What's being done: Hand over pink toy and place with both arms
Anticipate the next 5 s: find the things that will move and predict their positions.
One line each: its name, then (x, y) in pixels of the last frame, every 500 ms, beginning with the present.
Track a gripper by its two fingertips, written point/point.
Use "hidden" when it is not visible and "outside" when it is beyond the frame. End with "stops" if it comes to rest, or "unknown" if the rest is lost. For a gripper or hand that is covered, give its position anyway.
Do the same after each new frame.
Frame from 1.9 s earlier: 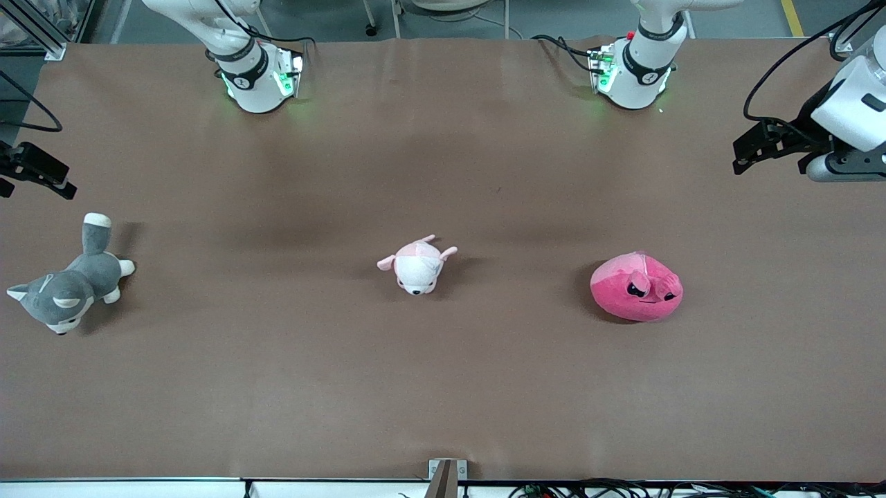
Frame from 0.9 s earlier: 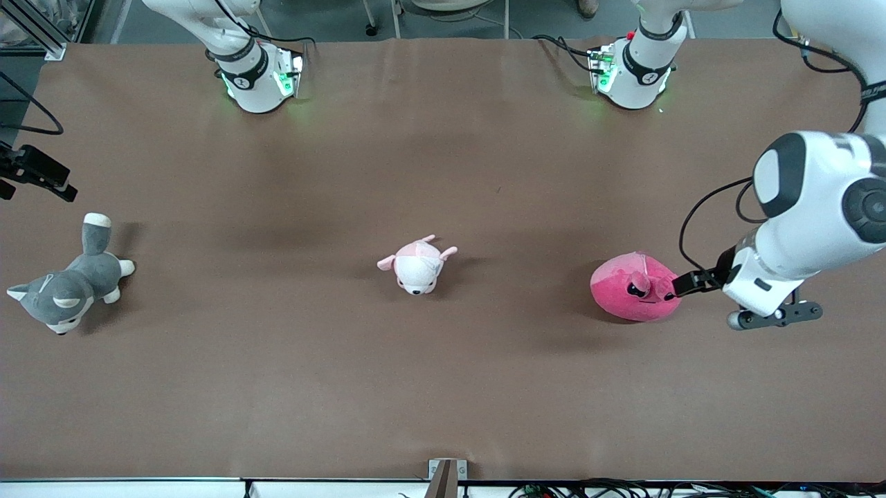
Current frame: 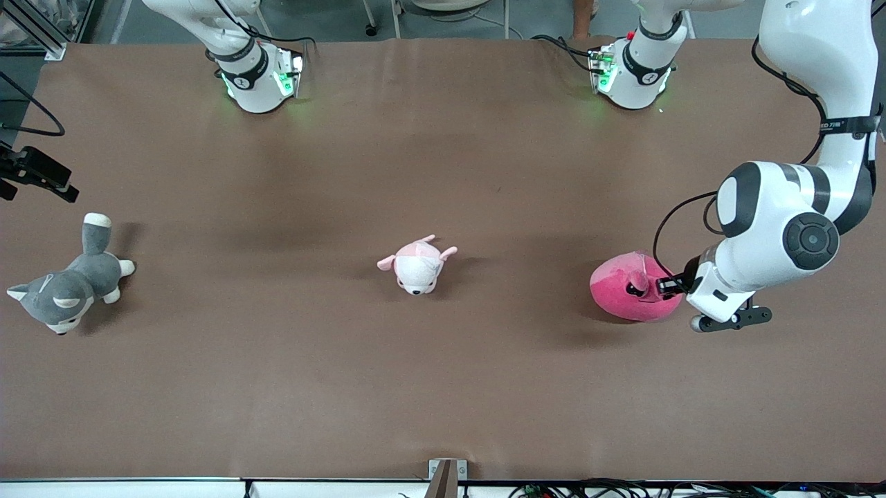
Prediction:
round bright pink plush toy: (635, 288) (625, 274) (558, 222) (466, 183) (402, 186) (349, 192) (353, 203) (354, 209) (354, 209) (354, 209) (345, 215)
robot's left gripper: (661, 292)/(678, 289) (660, 274)/(664, 273) (584, 218)/(588, 217) (449, 156)/(454, 156) (374, 158)/(378, 158) (355, 178)/(358, 177) (355, 188)/(359, 187) (356, 190)/(359, 188) (355, 191)/(358, 190) stops
robot's right gripper: (15, 195)/(73, 197) (15, 195)/(73, 197) (28, 192)/(84, 193) (120, 189)/(168, 178) (207, 164)/(245, 155) (252, 147)/(288, 141) (271, 160)/(307, 154) (286, 182)/(321, 178) (302, 195)/(335, 193) (322, 195)/(329, 195) (321, 197)/(327, 196)

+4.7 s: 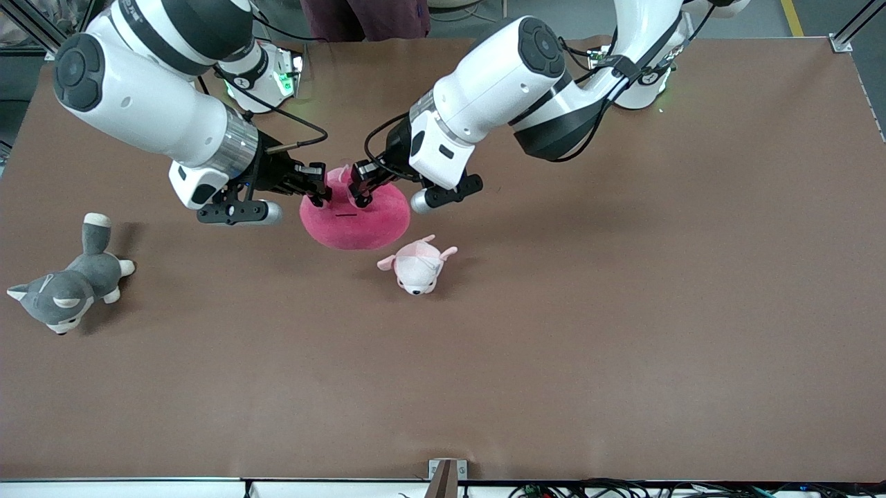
round bright pink plush toy: (354, 209) (337, 220) (276, 252) (246, 274) (239, 281) stops
robot's left gripper: (352, 193)/(361, 191) (350, 196)/(365, 192) (366, 223)/(393, 214) (473, 285)/(513, 266) (623, 307)/(672, 295) (704, 256)/(762, 250) (734, 210)/(796, 209) (732, 174)/(795, 174) (735, 177)/(797, 176) (741, 177)/(803, 175) (742, 174)/(805, 172)
robot's right gripper: (323, 195)/(329, 195) (307, 204)/(313, 204) (248, 239)/(253, 239) (210, 269)/(214, 268) (201, 275)/(205, 274) (213, 274)/(215, 273) (209, 277)/(217, 274) (144, 284)/(170, 278) (56, 246)/(110, 242) (2, 202)/(63, 203) (13, 210)/(75, 210)

